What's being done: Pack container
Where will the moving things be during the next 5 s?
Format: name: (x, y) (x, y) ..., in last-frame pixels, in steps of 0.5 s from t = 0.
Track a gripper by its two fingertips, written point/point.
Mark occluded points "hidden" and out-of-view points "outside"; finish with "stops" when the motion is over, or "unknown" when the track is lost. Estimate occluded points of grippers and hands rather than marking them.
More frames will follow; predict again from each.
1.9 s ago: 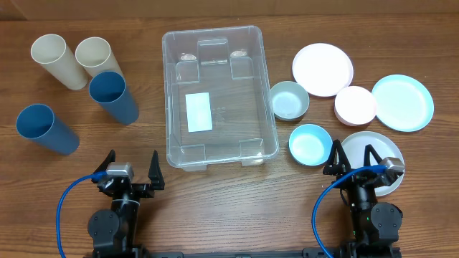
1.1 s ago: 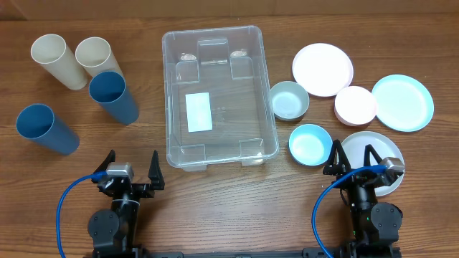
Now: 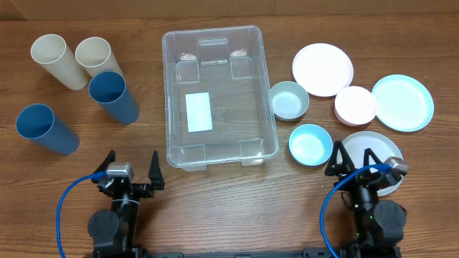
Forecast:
grey plate: (370, 163) (370, 163) (370, 163) (370, 163) (370, 162) (368, 159) (381, 140) (338, 126) (280, 112) (222, 99) (223, 110)
robot's right gripper: (337, 142)/(366, 150) (346, 100)/(380, 118) (392, 127)/(417, 162) (387, 168)/(400, 201) (376, 181)/(382, 198) (378, 188)/(378, 188) (397, 175)/(397, 175) (367, 117)/(367, 118) (263, 93)/(263, 93) (256, 104)/(256, 104) (262, 104)/(262, 104)

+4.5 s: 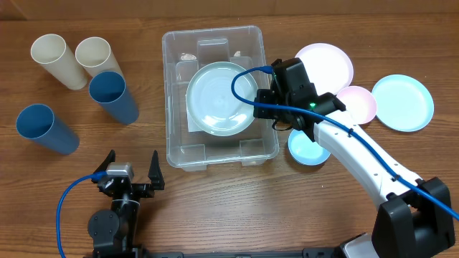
clear plastic container: (219, 97) (220, 99) (221, 101) (222, 102) (222, 102) (221, 103) (216, 103) (209, 103) (210, 103) (210, 103) (214, 104)
grey plate: (222, 99) (223, 110) (224, 121) (224, 132) (226, 132) (226, 132) (219, 133) (212, 134) (212, 134) (213, 134) (218, 134)
robot's right gripper: (256, 104)/(256, 104) (262, 104)/(262, 104) (252, 118)/(252, 118) (242, 130)/(258, 130) (237, 107)/(260, 106) (294, 120)/(322, 127) (266, 137)/(295, 142) (277, 114)/(305, 120) (248, 130)/(276, 127) (260, 131)/(289, 128) (258, 115)/(287, 112)

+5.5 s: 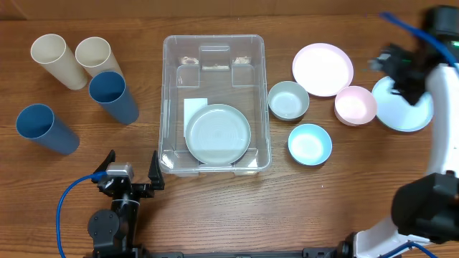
light blue plate: (402, 102) (402, 102) (401, 98) (393, 79) (385, 59) (353, 61) (285, 96) (216, 131) stops
robot's right gripper: (379, 70)/(404, 94) (422, 108)/(433, 137) (409, 127)/(414, 141) (413, 134)/(413, 134) (456, 95)/(456, 95) (330, 69)/(330, 69) (255, 104)/(255, 104) (244, 124)/(250, 123) (232, 123)/(252, 121) (332, 31)/(354, 40) (345, 59)/(364, 66)

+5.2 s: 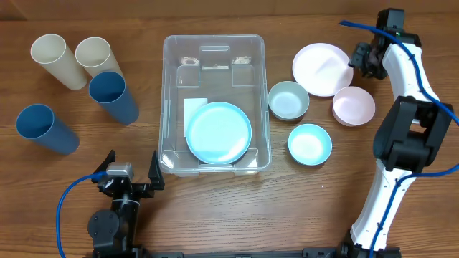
pale pink plate: (323, 70) (323, 70) (325, 58) (328, 35) (286, 39) (237, 92) (219, 124) (219, 127) (219, 133) stops
robot's right gripper: (354, 64)/(370, 71) (346, 73)/(356, 78) (350, 71)/(351, 71) (370, 38)/(370, 38) (301, 36)/(301, 37) (250, 90)/(250, 90) (251, 110)/(251, 110) (243, 110)/(247, 109) (237, 109)/(254, 104) (331, 43)/(368, 56) (362, 100)/(390, 121)

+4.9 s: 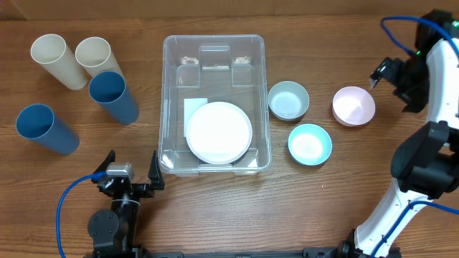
pink bowl: (354, 106) (354, 110) (343, 80) (269, 31) (234, 56) (234, 81) stops
grey bowl: (288, 100) (288, 100) (288, 100) (288, 100) (288, 100) (289, 100) (289, 100) (289, 100) (291, 99) (298, 90) (284, 41)
robot's right gripper: (372, 89)/(402, 110) (361, 128)/(364, 130) (384, 88)/(384, 88) (277, 33)/(277, 34) (255, 59)/(255, 59) (248, 72)/(258, 73) (247, 68)/(258, 68) (300, 53)/(324, 61) (300, 101)/(315, 106) (319, 100)/(319, 100) (303, 45)/(303, 45)

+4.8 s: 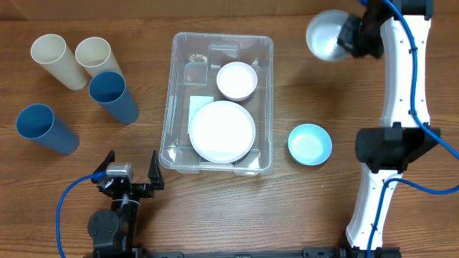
grey bowl: (331, 35) (213, 51) (232, 74) (242, 79) stops
light blue bowl: (310, 145) (310, 145) (310, 145) (310, 145) (310, 145) (310, 145) (309, 144) (325, 111) (304, 42) (254, 56) (245, 70)
robot's right gripper: (345, 48)/(345, 48) (236, 56)/(236, 56) (250, 76)/(257, 77) (247, 77)/(266, 77) (304, 58)/(333, 63) (333, 126)/(357, 138) (318, 156)/(328, 164) (334, 153)/(334, 153) (339, 43)/(339, 43) (266, 63)/(266, 63) (249, 72)/(269, 75)

